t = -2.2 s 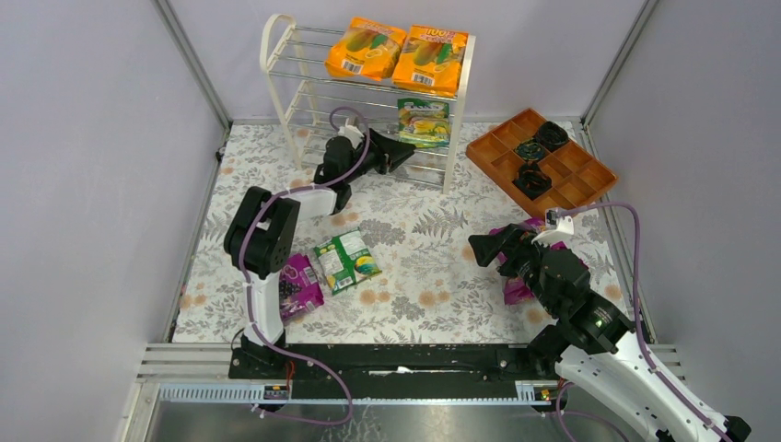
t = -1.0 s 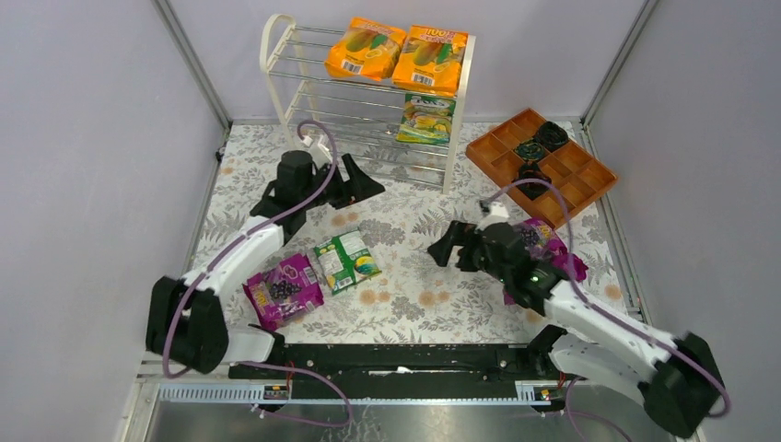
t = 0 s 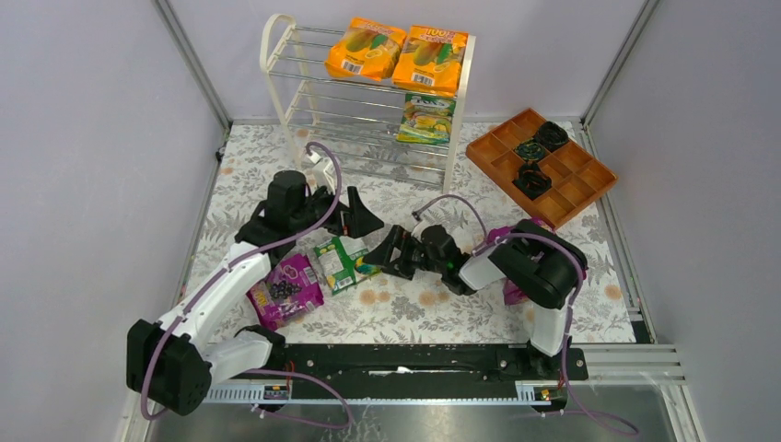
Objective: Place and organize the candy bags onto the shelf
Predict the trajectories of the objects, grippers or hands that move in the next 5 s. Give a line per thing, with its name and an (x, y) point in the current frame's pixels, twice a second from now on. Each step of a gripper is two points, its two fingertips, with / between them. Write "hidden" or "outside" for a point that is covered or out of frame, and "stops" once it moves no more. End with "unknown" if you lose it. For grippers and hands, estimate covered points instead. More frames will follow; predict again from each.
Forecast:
green and white candy bag: (347, 261) (339, 262) (342, 264) (342, 264) (342, 264) (342, 264) (383, 254) (391, 225) (391, 213) (398, 210) (386, 191)
robot's left gripper: (361, 217)/(383, 223) (355, 212)/(379, 218) (356, 219)/(379, 222) (362, 267)/(377, 253) (327, 235)/(352, 226) (318, 238)/(345, 232) (350, 256)/(370, 248) (373, 273)/(382, 254) (388, 255)/(392, 236) (390, 225)/(391, 218) (380, 200)/(380, 197)
robot's right gripper: (364, 259)/(381, 268) (361, 273)/(369, 277) (382, 267)/(382, 267) (409, 258)/(409, 258) (358, 242)/(383, 243) (352, 249)/(360, 250) (395, 246)/(395, 246) (408, 217)/(408, 217) (407, 209)/(407, 209) (415, 207)/(415, 207) (436, 205)/(435, 219)

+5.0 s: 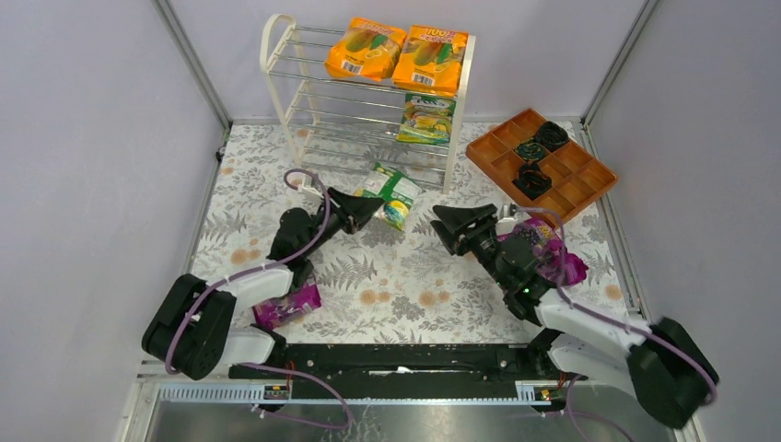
green and white candy bag: (388, 195) (359, 130) (358, 104) (379, 105) (379, 106) (379, 109) (377, 115) stops
purple candy bag: (282, 291) (282, 291) (282, 291) (282, 291) (282, 291) (282, 291) (282, 291) (282, 291) (282, 291) (288, 291) (355, 272)
robot's left gripper: (382, 201)/(383, 199) (352, 137)/(351, 135) (354, 112)/(353, 109) (374, 112)/(373, 109) (373, 115)/(372, 110) (376, 125)/(375, 111) (366, 143)/(369, 118) (329, 180)/(353, 168) (301, 200)/(333, 197) (304, 202)/(337, 200) (327, 208)/(358, 207)
robot's right gripper: (435, 205)/(433, 219) (467, 213)/(477, 223) (481, 220)/(493, 229) (486, 223)/(499, 232) (488, 223)/(500, 233) (487, 223)/(500, 232) (487, 224)/(500, 233) (417, 234)/(444, 238) (318, 279)/(340, 282) (309, 299)/(314, 300) (384, 276)/(386, 276)

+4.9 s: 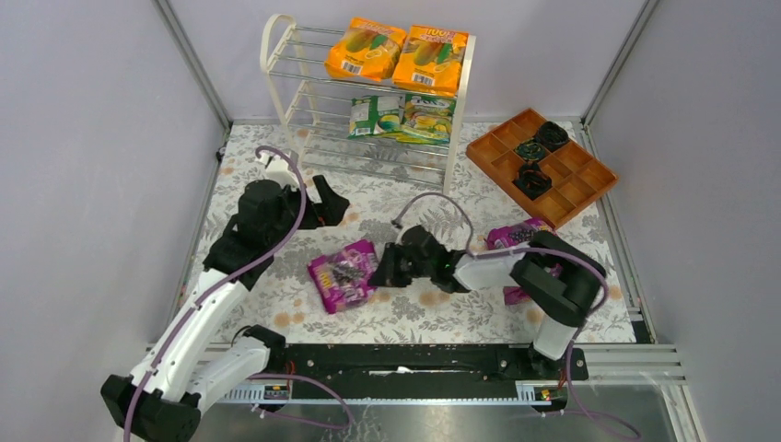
purple candy bag: (344, 276) (401, 254) (402, 229) (402, 211) (399, 226) (387, 246) (400, 260) (403, 250) (402, 251) (399, 255) (398, 259)
robot's left gripper: (317, 204)/(348, 202) (361, 246)/(377, 236) (378, 225)/(374, 213) (392, 237)/(378, 214) (393, 240)/(378, 214) (361, 251)/(367, 230) (329, 244)/(351, 226) (325, 266)/(342, 243) (340, 271)/(352, 247) (369, 277)/(377, 254) (382, 276)/(390, 254)
robot's right gripper: (368, 282)/(371, 282) (411, 261)/(413, 261) (410, 222)/(412, 222) (392, 208)/(393, 206) (391, 223)/(391, 221) (404, 254)/(406, 253) (393, 253)/(427, 243) (363, 280)/(385, 267) (385, 271)/(385, 271) stops

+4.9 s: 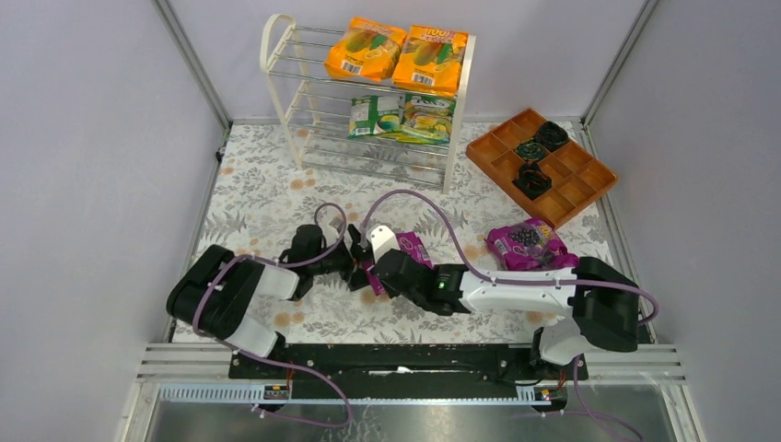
purple candy bag: (398, 261) (398, 241) (398, 222) (395, 183) (413, 163) (421, 165) (418, 163) (415, 162) (412, 165) (415, 162) (423, 160)
robot's left gripper: (381, 277)/(390, 255) (388, 261)/(391, 248) (389, 231)/(389, 220) (386, 186)/(387, 176) (407, 159)/(408, 150) (417, 161)/(420, 154) (416, 154)/(422, 142) (407, 172)/(414, 154) (400, 192)/(409, 168) (399, 184)/(402, 176) (413, 168)/(416, 165)
robot's right gripper: (382, 271)/(382, 271) (377, 276)/(396, 261) (407, 251)/(443, 236) (458, 239)/(495, 230) (471, 241)/(508, 234) (469, 246)/(506, 239) (466, 249)/(502, 242) (461, 249)/(498, 242) (463, 251)/(499, 244) (460, 252)/(497, 244) (457, 251)/(493, 244)

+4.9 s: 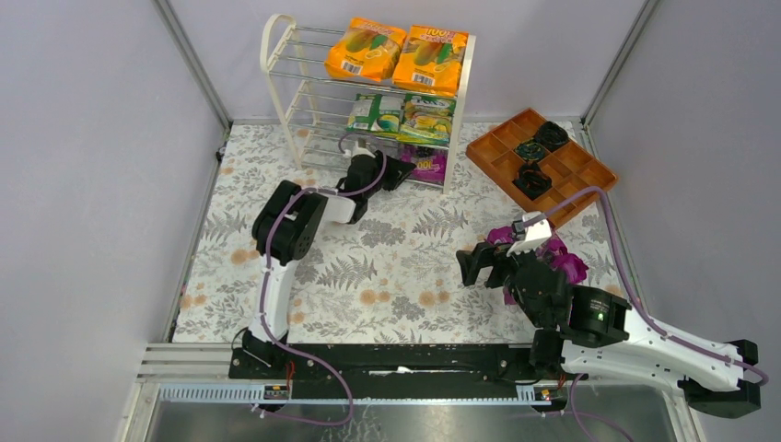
purple candy bag: (527, 247) (527, 247) (527, 247) (527, 247) (527, 247) (527, 247) (515, 251) (452, 250) (428, 252) (425, 257) (414, 255)
robot's left gripper: (412, 169)/(414, 165) (409, 179)/(414, 171) (396, 191)/(404, 174) (403, 201)/(419, 192) (383, 192)/(407, 194) (378, 193)/(403, 195) (366, 204)/(387, 193) (395, 257)/(407, 239) (395, 260)/(412, 240) (405, 262)/(419, 245) (408, 260)/(416, 251)
robot's right gripper: (457, 251)/(493, 244) (456, 251)/(493, 244) (448, 257)/(485, 247) (470, 235)/(508, 233) (489, 251)/(520, 241) (497, 259)/(517, 251) (491, 250)/(491, 250) (422, 249)/(422, 249) (407, 257)/(407, 257) (406, 261)/(406, 261) (397, 260)/(413, 251)

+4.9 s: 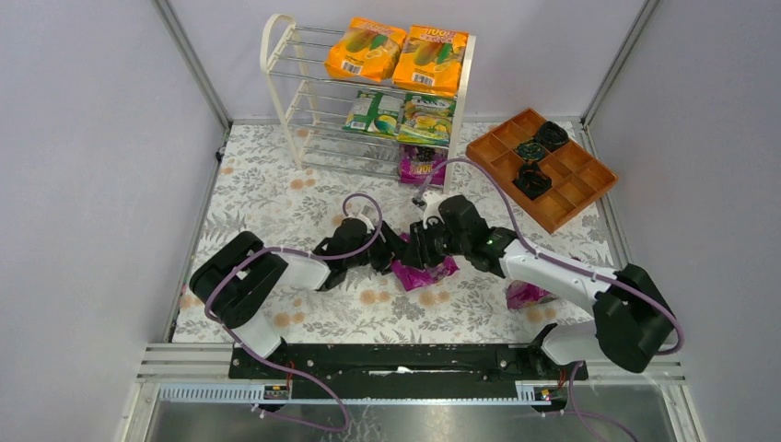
purple candy bag: (422, 260) (391, 239) (366, 205) (351, 177) (363, 159) (374, 153) stops
robot's left gripper: (410, 260)/(418, 251) (383, 241)/(388, 232) (346, 198)/(348, 190) (346, 181)/(346, 174) (360, 153)/(360, 147) (372, 147)/(373, 136) (379, 167)/(381, 146) (371, 181)/(374, 158) (366, 166)/(368, 156) (363, 185)/(368, 163) (382, 186)/(392, 167)
robot's right gripper: (401, 262)/(407, 258) (412, 250)/(440, 238) (441, 237)/(474, 227) (451, 238)/(485, 228) (452, 242)/(486, 233) (450, 242)/(484, 233) (448, 244)/(482, 235) (447, 248)/(481, 240) (446, 248)/(480, 240) (448, 243)/(483, 236) (495, 229)/(534, 237)

